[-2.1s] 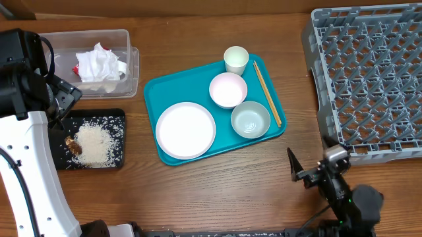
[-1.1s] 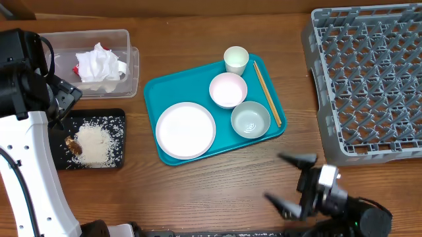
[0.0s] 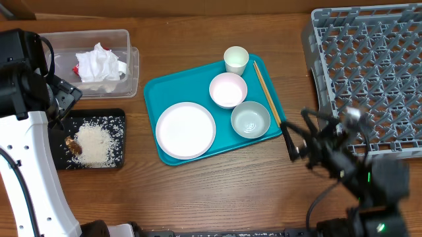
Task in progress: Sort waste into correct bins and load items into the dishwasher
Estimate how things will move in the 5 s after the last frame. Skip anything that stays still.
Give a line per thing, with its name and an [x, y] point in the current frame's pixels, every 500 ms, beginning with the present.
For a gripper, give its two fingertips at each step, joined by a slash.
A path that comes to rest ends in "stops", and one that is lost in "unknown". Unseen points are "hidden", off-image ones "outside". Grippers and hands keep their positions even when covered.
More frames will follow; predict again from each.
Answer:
grey bowl: [251, 120] [251, 120] [251, 120] [251, 120] [251, 120] [251, 120] [251, 121] [255, 127] [272, 115] [307, 86] [364, 52]
white cup: [236, 61] [236, 61] [236, 61] [236, 61] [236, 61] [236, 61] [236, 61] [240, 65] [243, 68] stops
wooden chopstick: [266, 95] [266, 95] hidden [266, 95] [266, 95] [266, 95] [266, 95] [269, 101] [270, 105] stops
wooden chopstick: [268, 92] [268, 92] hidden [268, 92] [268, 92] [268, 92] [268, 92] [271, 99] [273, 103] stops
robot's right gripper: [280, 118]/[302, 107] [246, 115]/[279, 109] [232, 126]/[259, 122] [233, 120]/[253, 118] [229, 121]/[249, 121] [228, 124]/[245, 124] [227, 130]/[238, 130] [237, 131]/[237, 131] [243, 125]/[243, 125] [307, 60]/[307, 60] [421, 13]/[421, 13]

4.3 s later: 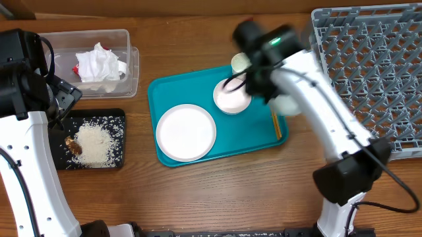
grey bowl: [285, 99] [341, 65] [398, 31] [412, 27] [404, 39] [405, 48] [411, 60] [414, 73] stops
robot's right gripper: [268, 92]/[268, 92] [382, 29]/[382, 29] outside [409, 22]/[409, 22] [419, 32]/[419, 32] [414, 36]/[413, 36] outside outside outside [294, 50]/[301, 54] [223, 82]/[253, 82]

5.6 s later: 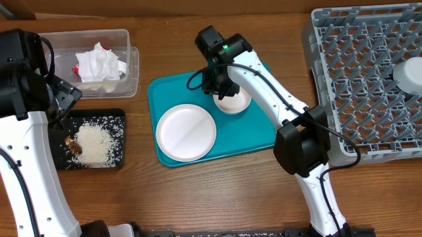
pink bowl: [232, 96] [232, 96] [237, 101] [262, 73] [368, 48] [410, 46] [398, 58] [393, 69] [398, 79] [402, 89] [405, 93]
robot's right gripper: [211, 92]/[222, 93] [209, 97]/[221, 98] [222, 101]/[222, 101] [234, 71]/[234, 71] [392, 22]/[392, 22] [414, 27]/[414, 27] [402, 40]/[402, 40] [400, 59]/[400, 59] outside/[421, 88] outside outside

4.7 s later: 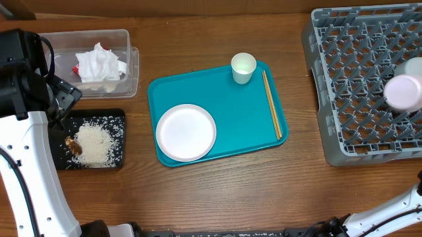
white cup: [243, 68] [243, 68] [243, 68] [243, 68] [244, 69] [246, 71] [247, 72] hidden [400, 54] [391, 76] [376, 92]
robot's right gripper: outside [410, 47]/[410, 75] [284, 53]/[302, 66] [229, 53]/[260, 49] [227, 55]/[249, 55] [226, 71]/[239, 70] [236, 75]/[236, 75] [270, 41]/[270, 41] [409, 42]/[409, 42] [406, 72]/[406, 72] [386, 88]/[386, 88]

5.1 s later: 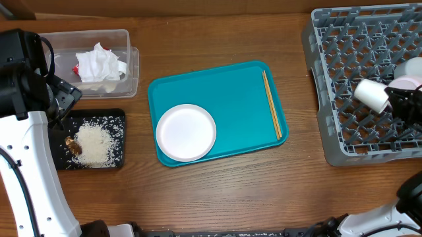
white cup: [373, 95] [373, 96] [380, 104] [383, 110] [384, 115] stops
robot's right gripper: [386, 89]/[386, 89] [387, 91]/[387, 91] [399, 103]/[399, 103] [405, 106]/[403, 115] outside [388, 81]/[388, 81] [389, 98]/[389, 98] [388, 96]/[388, 96] [377, 105]/[377, 105] [398, 111]/[398, 111] [395, 103]/[395, 103]

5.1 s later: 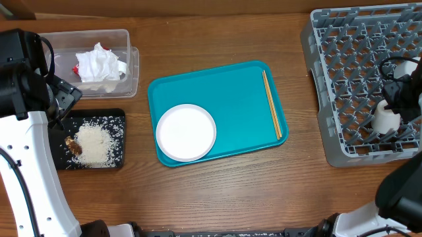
wooden chopstick: [270, 105] [270, 105] [270, 105] [270, 105] [270, 105] [270, 105] [270, 105] [270, 105] [268, 107] [282, 86] [296, 66]
robot's right gripper: [393, 105]/[393, 105] [399, 118]/[399, 118] [404, 107]/[405, 109] [345, 60]/[366, 73] [264, 94]/[285, 95] [253, 107]/[274, 107] [251, 101]/[272, 100] [250, 104]/[270, 103] [251, 106]/[271, 104] [259, 105]/[264, 105] [265, 103]/[265, 103]

